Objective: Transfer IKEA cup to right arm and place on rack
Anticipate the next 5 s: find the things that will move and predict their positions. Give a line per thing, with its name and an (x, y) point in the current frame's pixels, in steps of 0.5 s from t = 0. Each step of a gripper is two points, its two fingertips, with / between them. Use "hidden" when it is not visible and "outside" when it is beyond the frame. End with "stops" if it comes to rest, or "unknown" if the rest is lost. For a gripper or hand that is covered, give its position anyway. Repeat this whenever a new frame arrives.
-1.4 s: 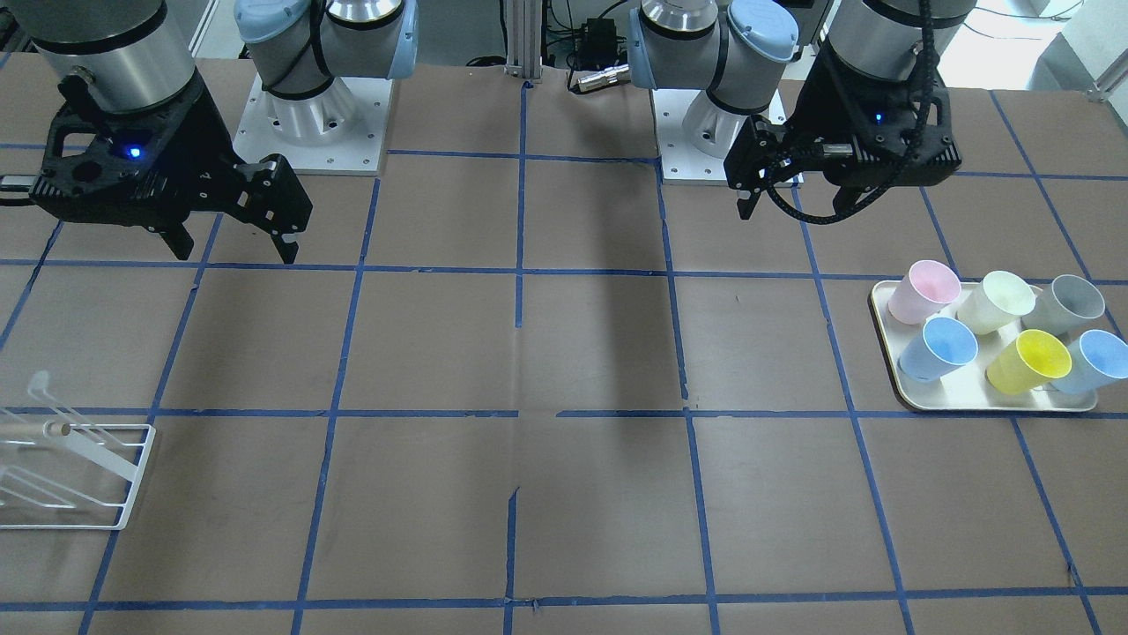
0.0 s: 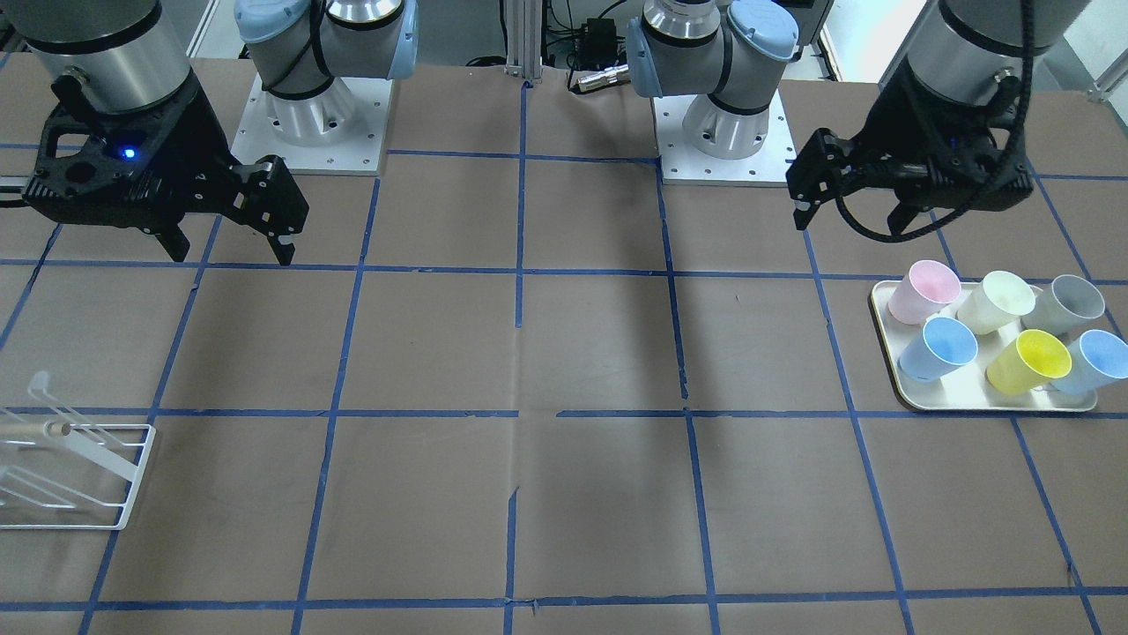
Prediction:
robot's left gripper: (886, 228)/(801, 223) (991, 259)/(911, 244) (1050, 314)/(979, 289) (1046, 355)/(980, 327) (1034, 364)/(975, 337) (1014, 367)/(956, 340) (997, 367)/(942, 341) (987, 366)/(942, 344) (969, 361)/(951, 353) (972, 356)/(971, 356) (981, 350)/(980, 350)

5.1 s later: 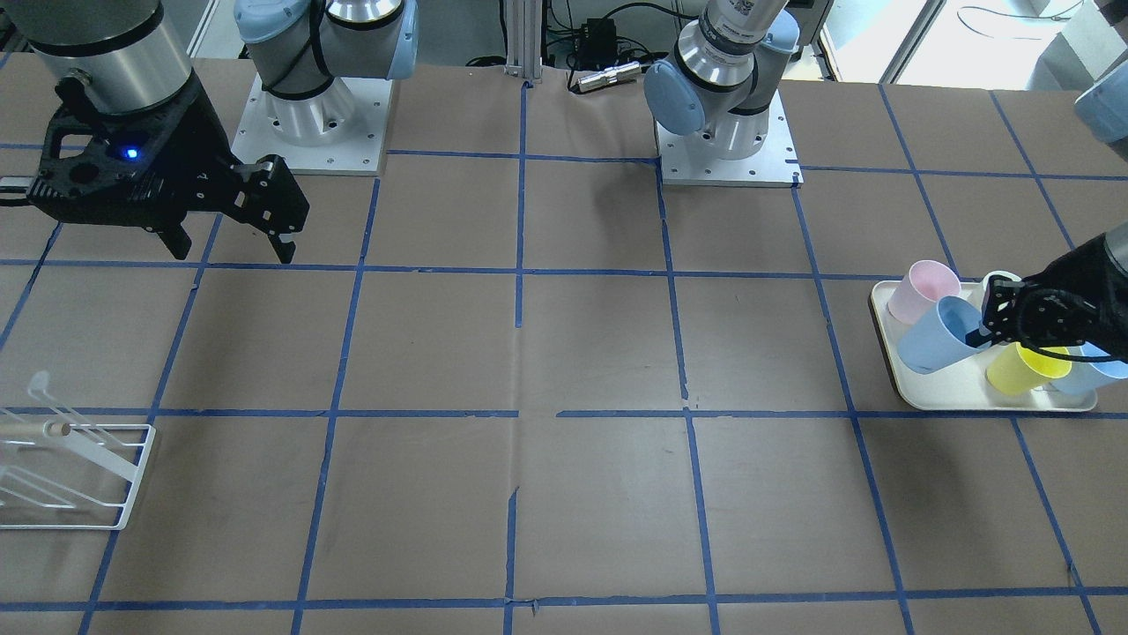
light blue cup: (939, 335) (825, 289) (711, 243) (607, 186) (511, 119) (474, 84) (456, 68) (448, 65) (440, 63) stops
robot's left gripper: (971, 346)/(969, 346) (859, 320)/(858, 320) (739, 269)/(738, 268) (617, 215)/(617, 214) (523, 151)/(523, 149) (485, 113)/(485, 111) (460, 95)/(460, 93) (453, 92)/(453, 90) stops
robot's right gripper: (286, 252)/(191, 248) (284, 250)/(190, 246) (251, 230)/(164, 224) (232, 200)/(170, 194) (254, 157)/(224, 152) (281, 122)/(280, 117) (293, 98)/(311, 100) (317, 71)/(336, 82) (342, 50)/(353, 65) (370, 47)/(373, 60) (411, 28)/(404, 45)

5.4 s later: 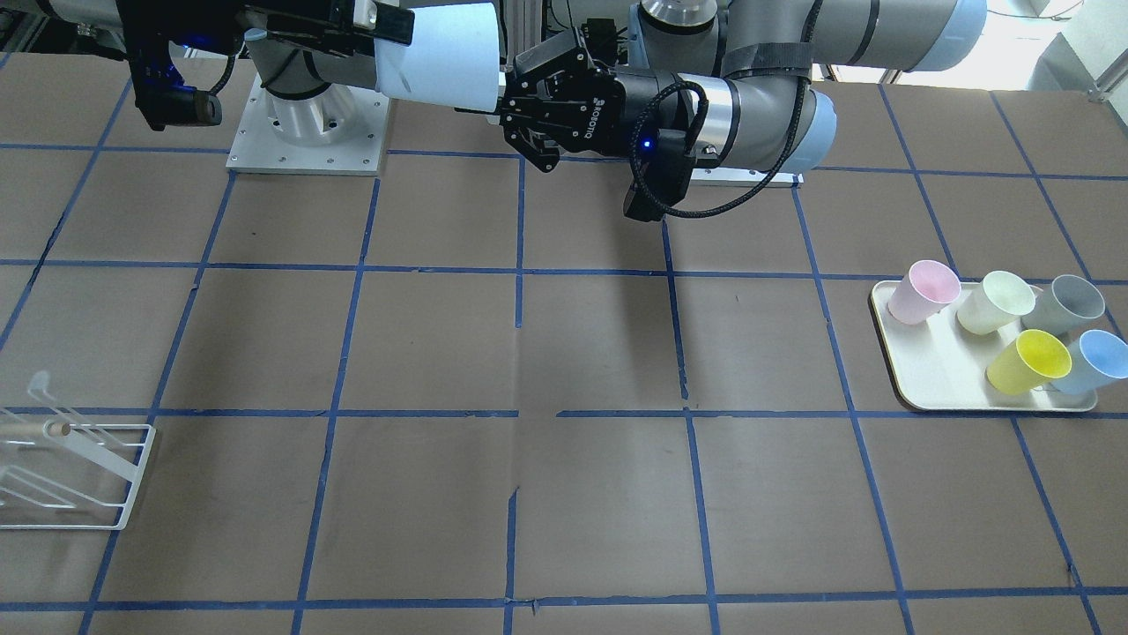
light blue cup: (439, 56) (438, 51) (437, 46) (437, 46) (437, 46) (404, 78) (348, 134) (292, 190) (218, 245) (129, 299) (44, 352)
robot's left gripper: (452, 92)/(453, 89) (452, 86)/(452, 84) (451, 81)/(451, 79) (445, 77)/(446, 74) (447, 97)/(454, 33) (475, 108)/(485, 26) (538, 150)/(533, 78) (634, 196)/(596, 143) (758, 243)/(693, 218) (812, 239)/(732, 228) (803, 220)/(718, 208)
robot's right gripper: (415, 27)/(407, 45) (414, 29)/(408, 48) (413, 33)/(408, 51) (421, 39)/(416, 53) (421, 37)/(416, 51) (412, 39)/(409, 54) (378, 70)/(370, 87) (320, 151)/(290, 159) (214, 252)/(165, 247) (109, 302)/(51, 295) (42, 342)/outside

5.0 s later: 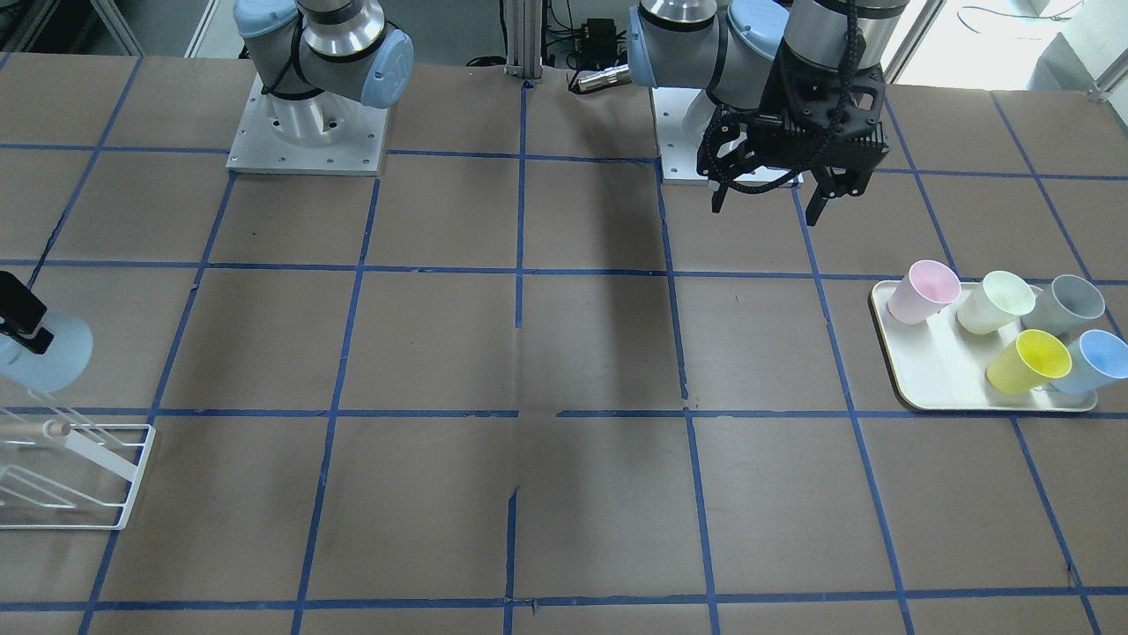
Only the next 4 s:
light blue cup: (44, 351) (42, 364) (39, 377) (45, 388) (60, 395) stops
robot's left gripper: (804, 221)/(719, 209) (800, 218)/(716, 205) (802, 217)/(718, 204) (805, 217)/(720, 204) (809, 216)/(724, 204) (837, 219)/(751, 208) (842, 218)/(756, 209) (836, 217)/(750, 210) (831, 218)/(746, 211)
robot's right gripper: (43, 340)/outside (35, 362)/outside (37, 370)/outside (48, 385)/outside (56, 387)/outside (40, 355)/outside (44, 245)/outside (176, 192)/(81, 189) (292, 194)/(199, 191)

